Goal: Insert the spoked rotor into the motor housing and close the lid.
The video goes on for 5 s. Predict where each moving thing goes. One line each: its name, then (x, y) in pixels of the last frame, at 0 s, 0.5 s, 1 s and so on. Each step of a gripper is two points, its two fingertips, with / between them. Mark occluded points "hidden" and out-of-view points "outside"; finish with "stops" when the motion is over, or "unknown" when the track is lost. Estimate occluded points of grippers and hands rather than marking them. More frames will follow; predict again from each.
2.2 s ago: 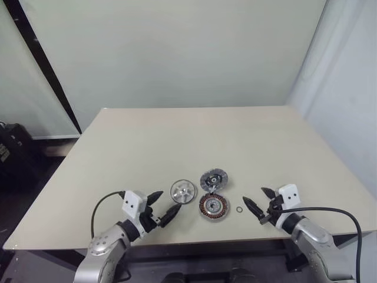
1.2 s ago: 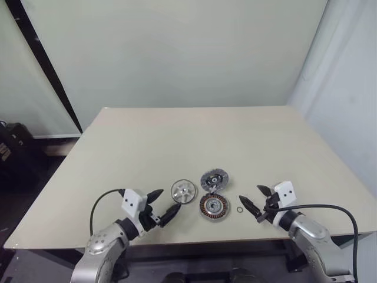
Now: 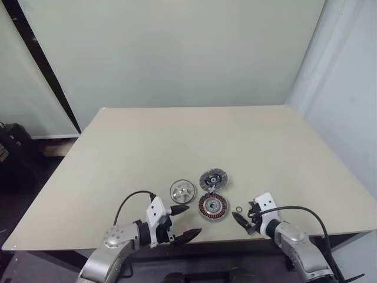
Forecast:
small black ring: (239, 209) (240, 209) (233, 204) (217, 199) (212, 203) stops
left gripper: (190, 207)/(201, 229) (187, 203)/(200, 225) (183, 201)/(196, 222) (178, 200)/(192, 220) (181, 201)/(194, 221) stops
right gripper: (232, 212)/(249, 202) (237, 210)/(245, 205) (231, 205)/(235, 202) (216, 200)/(219, 197) (210, 204)/(214, 202) (211, 206)/(214, 203) (211, 207)/(214, 204) (211, 207)/(214, 204) (211, 207)/(214, 204) (206, 210)/(217, 202) (205, 208)/(218, 199)

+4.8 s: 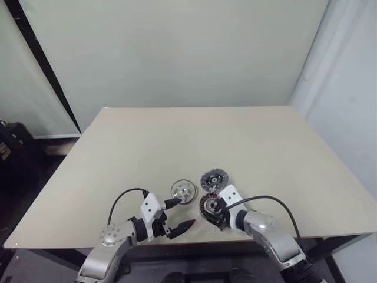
silver spoked rotor: (183, 192) (183, 192) (183, 192) (183, 192) (183, 192) (183, 192) (184, 190) (185, 189) (183, 187) (194, 193) (207, 199)
left gripper: (182, 200)/(196, 220) (182, 200)/(196, 219) (177, 202)/(193, 218) (174, 199)/(189, 208) (172, 195)/(186, 198) (170, 192)/(184, 190) (172, 193)/(182, 191) (174, 193)/(181, 192) (173, 193)/(176, 191) (184, 199)/(187, 197) (197, 205)/(200, 203)
right gripper: (203, 212)/(219, 200) (210, 203)/(216, 199) (211, 206)/(215, 203) (214, 206)/(223, 200) (217, 206)/(231, 196) (219, 206)/(237, 193) (220, 205)/(238, 192) (220, 205)/(238, 192) (221, 205)/(239, 192) (227, 205)/(245, 192) (230, 209)/(249, 196)

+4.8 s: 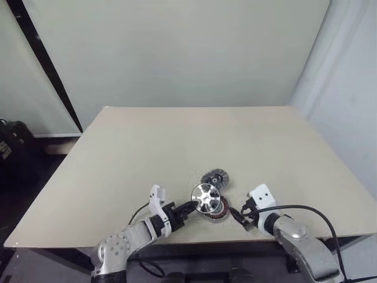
silver spoked rotor: (206, 198) (210, 200) (213, 202) (214, 202) (214, 206) (214, 206) (214, 206) (214, 206) (214, 206) (214, 206) hidden
round grey motor lid: (214, 180) (214, 180) (214, 180) (215, 180) (215, 180) (215, 180) (215, 180) (215, 180) (215, 180) (215, 180) (222, 182)
left gripper: (195, 204)/(198, 202) (200, 205)/(203, 203) (204, 205)/(207, 203) (206, 202)/(210, 200) (187, 193)/(199, 193) (168, 182)/(184, 188) (167, 184)/(184, 190) (175, 191)/(183, 193) (181, 192)/(185, 193) (183, 190)/(186, 192) (178, 187)/(182, 189)
right gripper: (229, 208)/(247, 195) (232, 211)/(251, 198) (234, 214)/(253, 200) (233, 214)/(253, 201) (235, 206)/(255, 196) (223, 205)/(230, 200) (219, 204)/(223, 200) (224, 217)/(233, 203) (225, 225)/(236, 205) (223, 225)/(239, 202) (220, 223)/(236, 200)

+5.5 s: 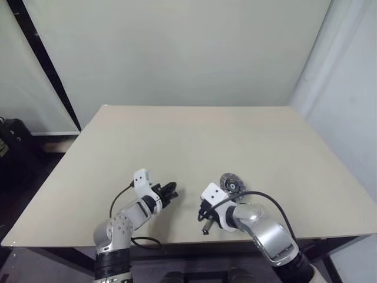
silver spoked rotor: hidden (215, 205) (215, 205) (216, 204) (212, 205) (204, 209) (201, 210) (199, 211) hidden hidden hidden
motor housing with copper coils: (215, 206) (215, 206) (215, 206) (217, 205) (213, 206) (204, 210) (201, 212) stops
round grey motor lid: (233, 186) (234, 186) (233, 186) (238, 189) (238, 194) (230, 197) (223, 196) (208, 200) (204, 203) (199, 207) (199, 208)
left gripper: (173, 183)/(176, 185) (169, 183)/(172, 185) (171, 184)/(174, 186) (170, 184)/(174, 186) (170, 184)/(174, 186) (170, 184)/(174, 186) (170, 183)/(174, 185) (168, 183)/(171, 185) (166, 180)/(169, 182) (164, 178)/(167, 179) (168, 183)/(171, 184)
right gripper: (216, 221)/(227, 202) (222, 219)/(235, 199) (231, 221)/(245, 199) (234, 221)/(247, 200) (228, 222)/(241, 203) (217, 222)/(231, 203) (209, 219)/(226, 199) (200, 210)/(215, 195) (199, 210)/(212, 197) (198, 209)/(209, 199) (197, 212)/(207, 198)

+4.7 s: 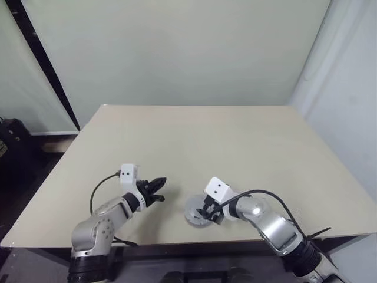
left gripper: (164, 178)/(167, 179) (171, 186)/(173, 187) (178, 195)/(180, 196) (176, 194)/(178, 195) (173, 196)/(176, 198) (171, 200)/(174, 201) (176, 205)/(178, 206) (177, 205)/(179, 206) (182, 205)/(185, 207) stops
right gripper: (197, 210)/(208, 199) (197, 213)/(206, 197) (197, 217)/(205, 195) (196, 216)/(203, 196) (193, 217)/(202, 199) (195, 218)/(201, 202) stops

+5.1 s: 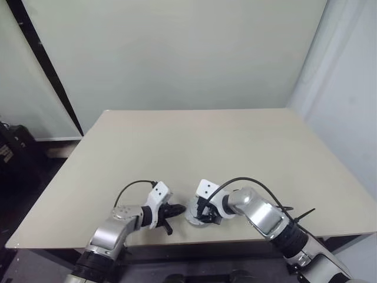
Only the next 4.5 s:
motor housing with copper coils: (199, 212) (200, 212) (201, 212) (201, 212) (200, 212) (197, 212) (195, 210) (194, 209) stops
round grey motor lid: (199, 210) (200, 210) (201, 210) (201, 210) (200, 210) (197, 209) (194, 207) (193, 206) stops
left gripper: (184, 207)/(186, 209) (186, 208)/(189, 210) (187, 208)/(190, 210) (188, 208)/(191, 210) (187, 208)/(190, 210) (185, 210)/(187, 211) (181, 210)/(184, 212) (180, 210)/(183, 211) (169, 208)/(172, 209) (164, 198)/(166, 199)
right gripper: (195, 218)/(200, 203) (196, 212)/(202, 201) (197, 204)/(205, 199) (203, 198)/(211, 200) (200, 205)/(212, 212) (198, 202)/(209, 211) (199, 201)/(206, 206) stops

